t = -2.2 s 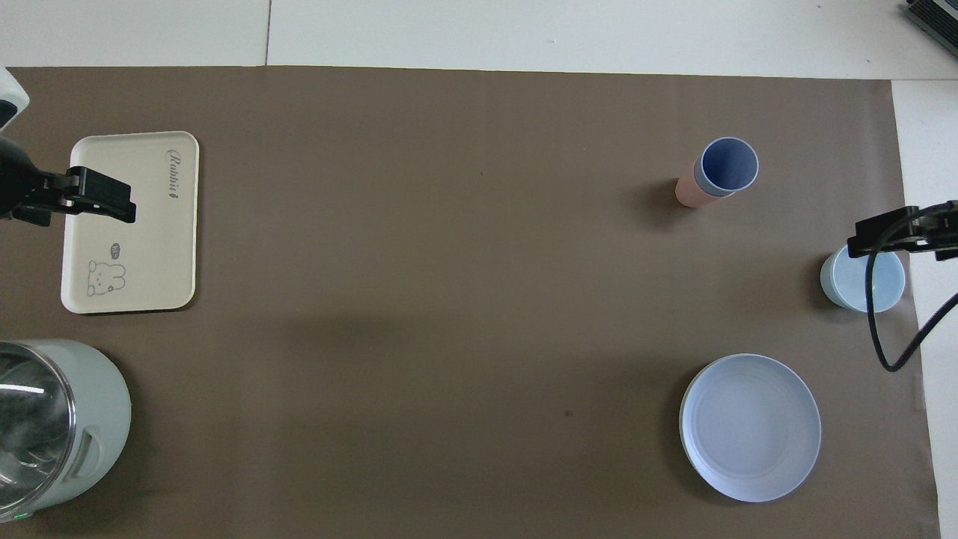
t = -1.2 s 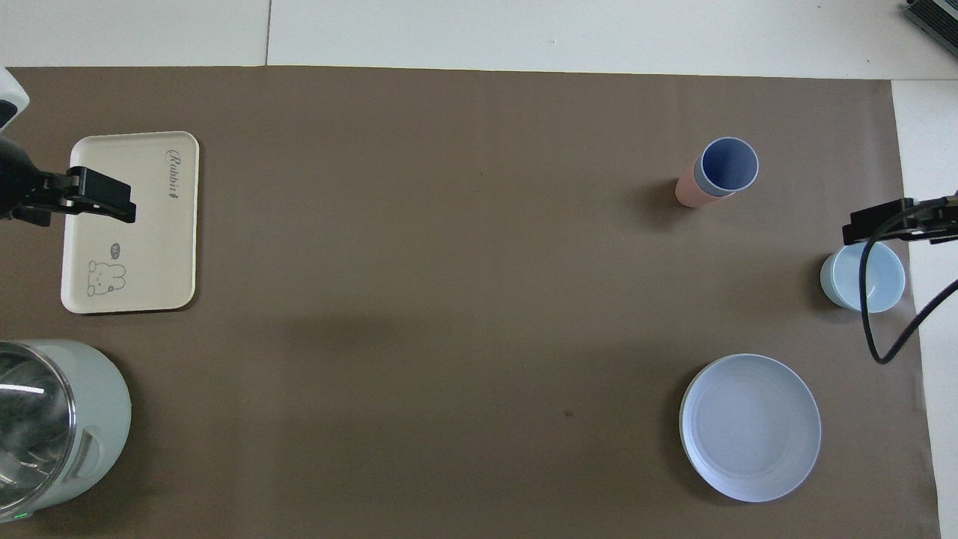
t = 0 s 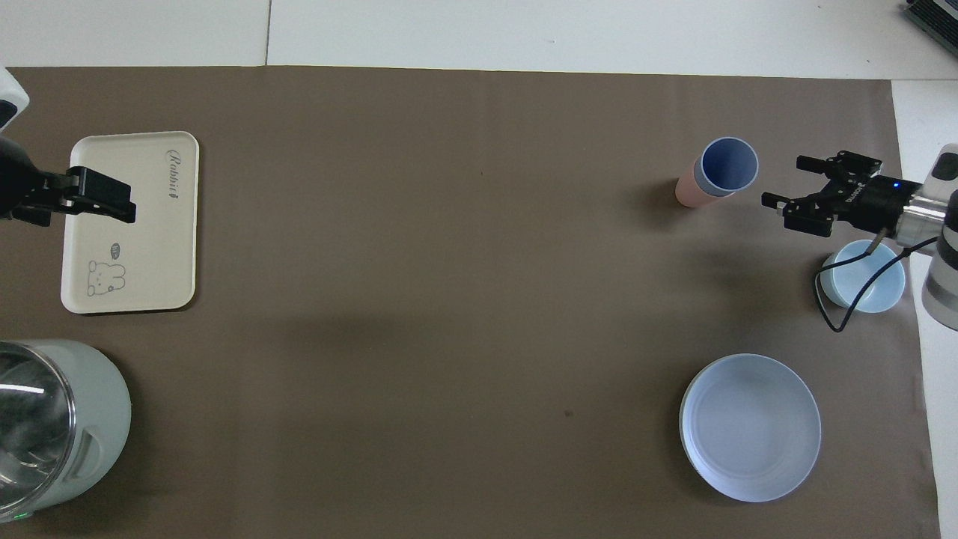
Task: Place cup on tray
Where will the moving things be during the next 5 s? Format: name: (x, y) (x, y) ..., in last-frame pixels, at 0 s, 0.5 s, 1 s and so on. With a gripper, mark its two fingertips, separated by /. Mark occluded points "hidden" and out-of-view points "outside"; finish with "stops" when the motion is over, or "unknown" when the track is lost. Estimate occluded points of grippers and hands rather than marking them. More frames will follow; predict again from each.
blue ribbed cup: (718, 171) (718, 171) (717, 171) (714, 173) (711, 173) (711, 166) (696, 144) (651, 140) (587, 174) (560, 195) (564, 197)
pink cup: (708, 178) (708, 178) (707, 179) (703, 180) (701, 179) (701, 174) (691, 156) (652, 153) (597, 186) (573, 207) (576, 208)
robot's left gripper: (127, 213)/(46, 216) (127, 213)/(46, 216) (127, 213)/(46, 216) (127, 213)/(46, 216) (127, 213)/(46, 216) (127, 213)/(46, 217) (130, 212)/(50, 216) (221, 176)/(158, 196) (427, 153)/(378, 196) (527, 190)/(487, 222) (541, 205)/(520, 222)
robot's right gripper: (798, 162)/(765, 196) (763, 167)/(733, 201) (746, 168)/(716, 202) (732, 174)/(704, 210) (713, 167)/(685, 203) (714, 162)/(688, 194) (696, 138)/(665, 172) (675, 140)/(641, 177) (613, 174)/(581, 218) (593, 190)/(563, 238) (595, 191)/(566, 239)

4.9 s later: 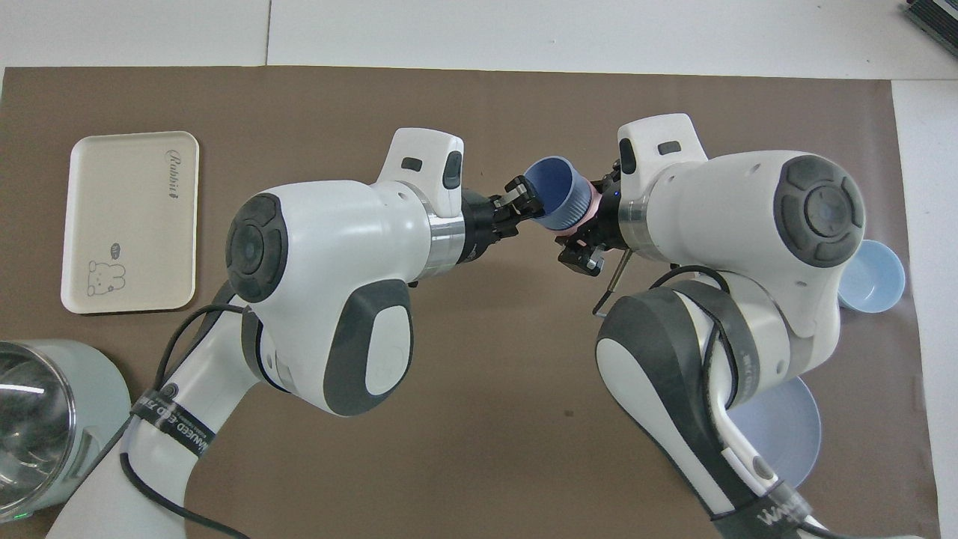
blue ribbed cup: (563, 196) (566, 198) (551, 181) (465, 143) (325, 117) (176, 144) (85, 183) (96, 202) (104, 210) stops
pink cup: (575, 208) (578, 208) (578, 207) (579, 205) (594, 191) (639, 156) (687, 135) (713, 145) (713, 161) stops
robot's left gripper: (538, 204)/(513, 223) (535, 206)/(529, 211) (524, 196)/(521, 199) (440, 147)/(437, 150) (221, 115)/(218, 117) (44, 146)/(40, 148) (40, 193)/(37, 194) (56, 204)/(53, 205) (65, 208)/(59, 210) (76, 197)/(35, 210) (106, 181)/(52, 193)
robot's right gripper: (594, 190)/(566, 238) (597, 191)/(568, 239) (598, 189)/(569, 238) (598, 189)/(569, 237) (629, 163)/(596, 210) (662, 125)/(628, 165) (711, 114)/(677, 143) (729, 133)/(698, 161) (726, 148)/(696, 177) (730, 151)/(695, 185) (745, 134)/(707, 171)

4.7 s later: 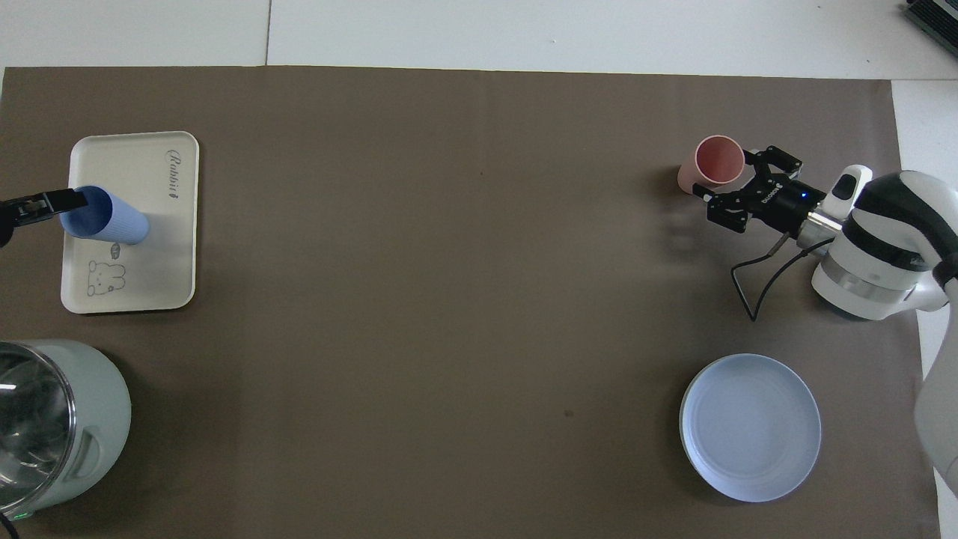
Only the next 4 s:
robot's left gripper: (90, 187)/(36, 201) (123, 183)/(67, 193) (174, 203)/(106, 207) (151, 211)/(72, 211) (129, 208)/(47, 211) (126, 208)/(44, 211) (110, 208)/(28, 214) stops
robot's right gripper: (734, 146)/(698, 181) (754, 130)/(714, 165) (771, 129)/(728, 167) (798, 143)/(749, 179) (857, 187)/(793, 202) (927, 237)/(850, 239) outside/(885, 266) (927, 245)/(845, 251) (921, 260)/(839, 266)

